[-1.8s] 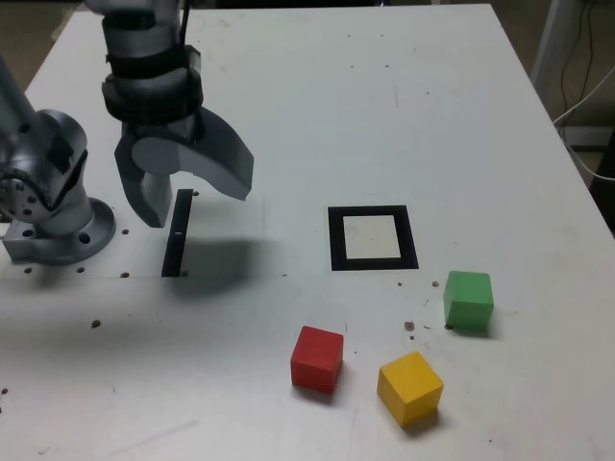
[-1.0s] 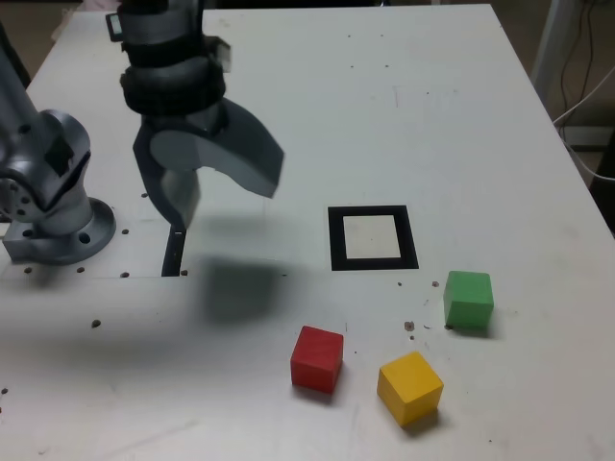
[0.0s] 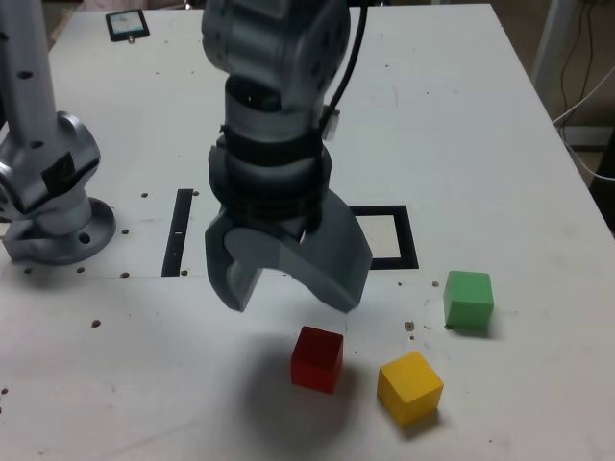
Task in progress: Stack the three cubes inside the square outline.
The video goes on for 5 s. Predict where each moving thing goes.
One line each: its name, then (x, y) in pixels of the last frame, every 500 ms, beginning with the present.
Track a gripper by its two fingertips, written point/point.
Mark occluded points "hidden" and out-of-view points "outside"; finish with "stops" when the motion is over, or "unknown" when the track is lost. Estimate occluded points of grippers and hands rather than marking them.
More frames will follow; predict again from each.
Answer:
red cube: (317, 359) (317, 359) (317, 359) (317, 359) (315, 359) (316, 359) (325, 272) (337, 192) (351, 189) (361, 208) (365, 220)
gripper: (352, 321)/(252, 290) (343, 354)/(246, 315) (362, 385)/(269, 346) (359, 389)/(277, 350) (331, 369)/(284, 347) (322, 380)/(297, 369) (334, 315)/(310, 307) (348, 202)/(324, 199) (358, 213)/(336, 209) (367, 222)/(345, 218) (378, 237)/(350, 231)

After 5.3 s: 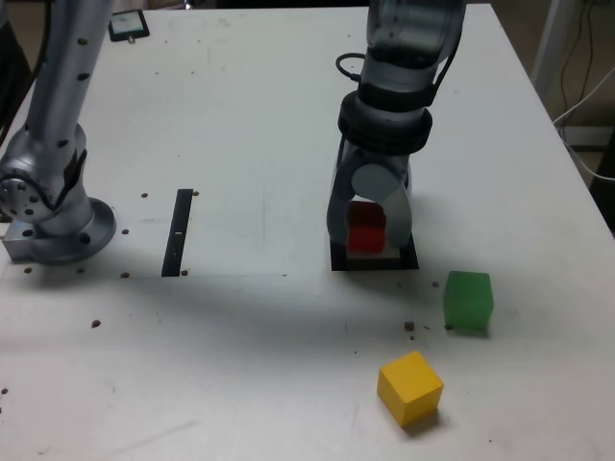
yellow cube: (410, 388) (410, 388) (410, 388) (410, 388) (410, 388) (410, 388) (411, 389) (411, 390) (409, 382) (400, 334) (389, 241)
gripper: (410, 249)/(350, 236) (428, 239)/(345, 222) (426, 220)/(331, 202) (447, 315)/(342, 297) (437, 370)/(335, 357) (473, 405)/(370, 391) (448, 414)/(374, 401) (422, 405)/(383, 399) (404, 396)/(387, 393) (396, 345)/(381, 343) (380, 231)/(366, 229)

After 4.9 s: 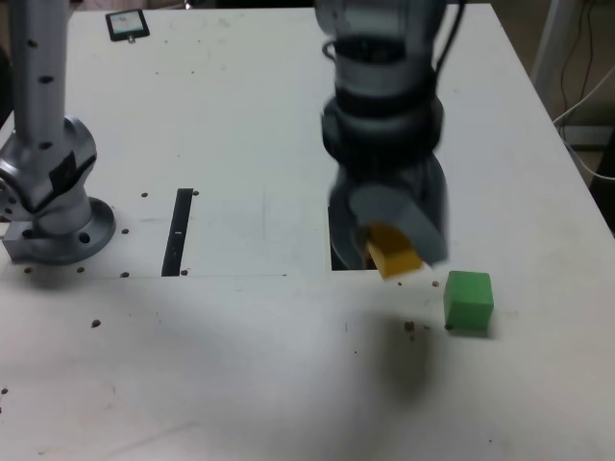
yellow cube: (392, 245) (378, 225) (364, 206) (362, 203) (368, 203) stops
gripper: (390, 256)/(376, 254) (332, 185)/(320, 182) (349, 206)/(337, 202) (354, 212)/(343, 207) (367, 213)/(353, 208) (379, 218)/(351, 208) (423, 232)/(344, 203) (425, 228)/(342, 197) (377, 167)/(288, 138) (466, 209)/(358, 186) (503, 290)/(401, 260)

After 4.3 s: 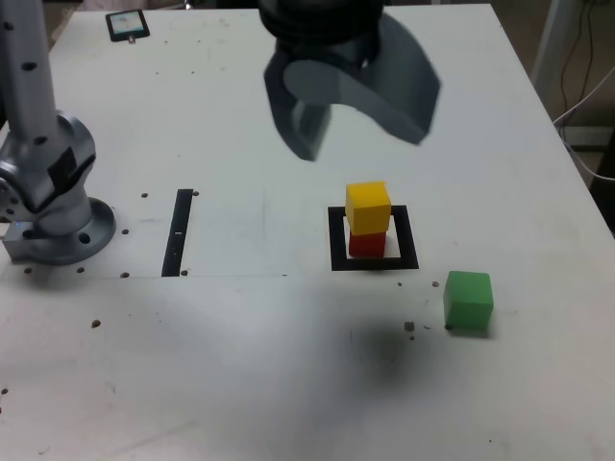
green cube: (468, 301) (468, 301) (468, 301) (468, 301) (466, 301) (461, 294) (437, 219) (390, 152) (370, 155) (370, 171) (372, 179)
gripper: (430, 162)/(324, 143) (499, 263)/(391, 238) (516, 313)/(419, 285) (511, 322)/(431, 298) (501, 334)/(443, 316) (464, 317)/(446, 311) (449, 267)/(437, 265) (363, 146)/(351, 144) (375, 180)/(362, 178) (387, 191)/(360, 186) (427, 211)/(353, 196)

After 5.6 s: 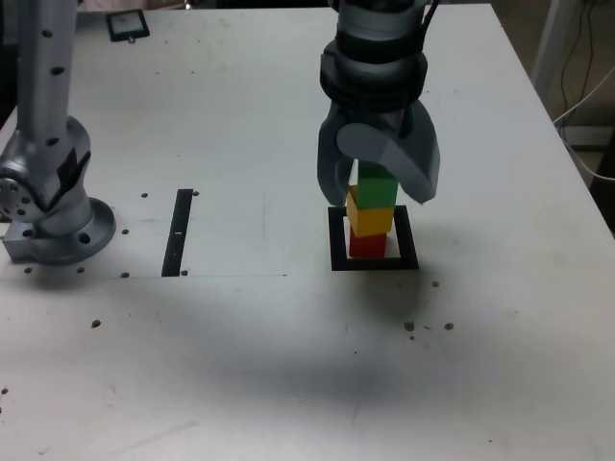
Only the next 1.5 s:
gripper: (440, 210)/(348, 190) (378, 173)/(286, 151) (291, 189)/(203, 169) (204, 237)/(120, 212)

